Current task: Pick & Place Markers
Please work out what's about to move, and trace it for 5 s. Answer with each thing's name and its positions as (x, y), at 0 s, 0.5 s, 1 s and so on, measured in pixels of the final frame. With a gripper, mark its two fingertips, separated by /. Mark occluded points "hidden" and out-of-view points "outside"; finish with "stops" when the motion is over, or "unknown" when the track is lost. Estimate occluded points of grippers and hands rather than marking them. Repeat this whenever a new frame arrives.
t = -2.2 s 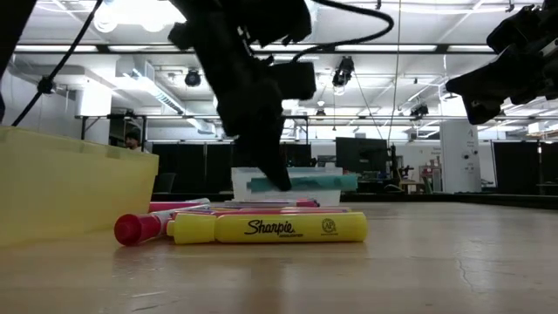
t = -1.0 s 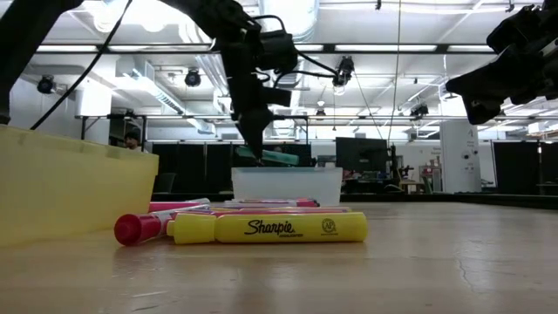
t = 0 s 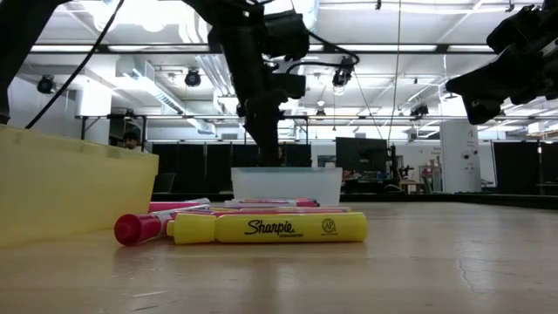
magenta-purple highlighter: (283, 211) (283, 211) (283, 211) (283, 211) (288, 204) (293, 196) (299, 188) (290, 170) (281, 153) (279, 151) (278, 184)
robot's left gripper: (276, 158)/(280, 159) (289, 147)/(291, 145) (292, 140)/(294, 136) (293, 158)/(294, 151) (281, 200)/(282, 198) (266, 222)/(267, 224) (294, 188)/(294, 188) (297, 135)/(297, 136) (275, 148)/(276, 150) (275, 150)/(277, 152) (272, 152)/(275, 156)

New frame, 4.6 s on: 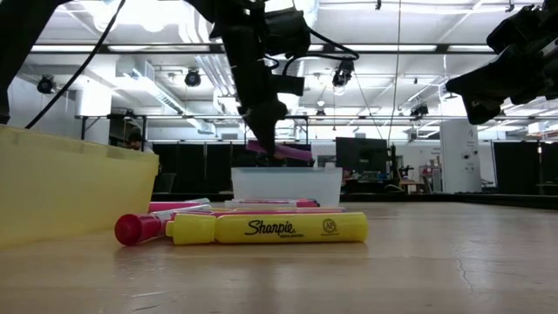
magenta-purple highlighter: (279, 151) (277, 193) stops
orange highlighter: (278, 215) (278, 215) (278, 215) (278, 215) (278, 215) (278, 215) (277, 214) (275, 213) (274, 196) (272, 167) (270, 146)
robot's left gripper: (273, 150)/(275, 153) (274, 154)/(278, 157) (291, 148)/(292, 143) (301, 152)/(302, 145) (306, 170)/(308, 161) (298, 186)/(298, 178) (283, 211)/(283, 205) (279, 216)/(280, 216) (291, 202)/(292, 203) (283, 161)/(284, 166) (270, 144)/(271, 149)

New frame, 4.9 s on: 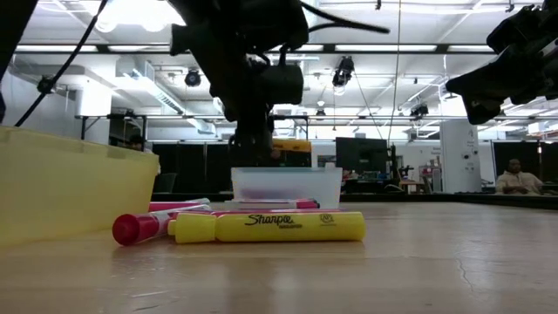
orange highlighter: (270, 145) (270, 149) (271, 164) (273, 188) hidden hidden hidden hidden hidden hidden hidden
pink highlighter: (259, 221) (259, 221) (259, 221) (259, 221) (259, 221) (259, 221) (259, 221) (259, 221) (255, 220) (253, 218) (265, 193)
lavender highlighter: hidden hidden hidden hidden hidden hidden hidden hidden (244, 212) (237, 211) (232, 210)
red Expo marker: (158, 224) (158, 224) (158, 224) (158, 224) (158, 224) (158, 224) (158, 224) (158, 224) (140, 223) (114, 222) (104, 222)
robot's left gripper: (272, 142)/(273, 147) (267, 150)/(269, 155) (273, 151)/(276, 156) (273, 149)/(277, 159) (288, 134)/(294, 143) (296, 127)/(304, 135) (307, 141)/(314, 144) (300, 151)/(302, 134) (296, 222)/(298, 217) (296, 223)/(299, 222) (306, 206)/(306, 206)

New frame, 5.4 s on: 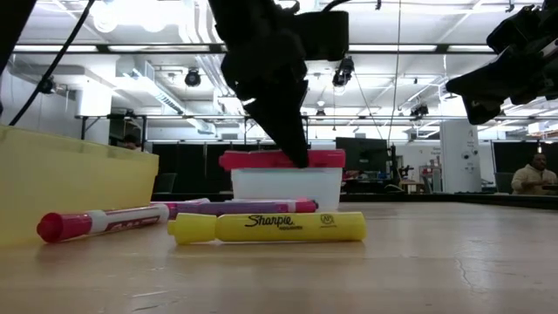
pink highlighter: (282, 160) (268, 147) (262, 151) (261, 155) (262, 155) hidden hidden hidden hidden hidden hidden
robot's left gripper: (313, 159)/(314, 160) (288, 147)/(289, 150) (276, 148)/(277, 150) (275, 158)/(276, 160) (276, 158)/(277, 160) (287, 153)/(290, 157) (288, 151)/(292, 157) (302, 148)/(305, 152) (302, 135)/(306, 135) (316, 124)/(324, 113) (303, 204)/(310, 203)

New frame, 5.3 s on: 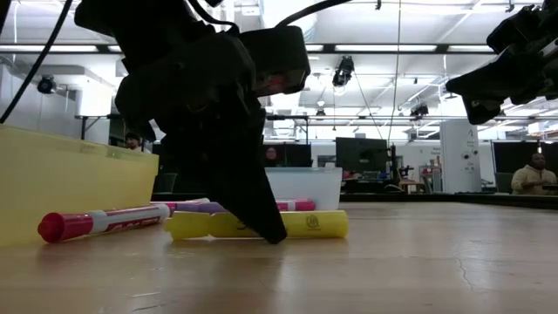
yellow Sharpie highlighter: (256, 225) (269, 200) (290, 159) (295, 131) (284, 133) (279, 142) (278, 146) (276, 161) (273, 183) (271, 192) (271, 192)
robot's left gripper: (290, 225)/(295, 229) (313, 208)/(315, 209) (320, 161)/(322, 162) (312, 127)/(314, 128) (295, 134)/(297, 136) (287, 142)/(289, 143) (285, 140)/(287, 142) (285, 139)/(291, 143) (294, 139)/(300, 140) (289, 156)/(293, 154) (243, 203)/(246, 206)

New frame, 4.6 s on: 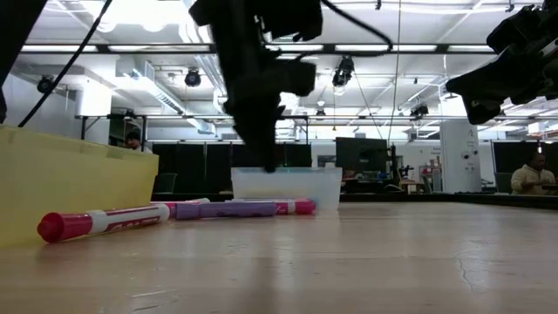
lavender highlighter: (225, 210) (221, 210) (228, 211) (256, 185) (285, 138) (295, 117) (289, 129) (281, 136) (283, 160) (292, 196) (293, 194)
robot's left gripper: (279, 166)/(283, 166) (242, 204)/(245, 207) (262, 210)/(267, 211) (277, 201)/(279, 201) (309, 134)/(310, 134) (316, 114)/(318, 114) (306, 127)/(308, 127) (296, 135)/(298, 136) (290, 135)/(296, 137) (277, 142)/(281, 142) (255, 156)/(255, 156)

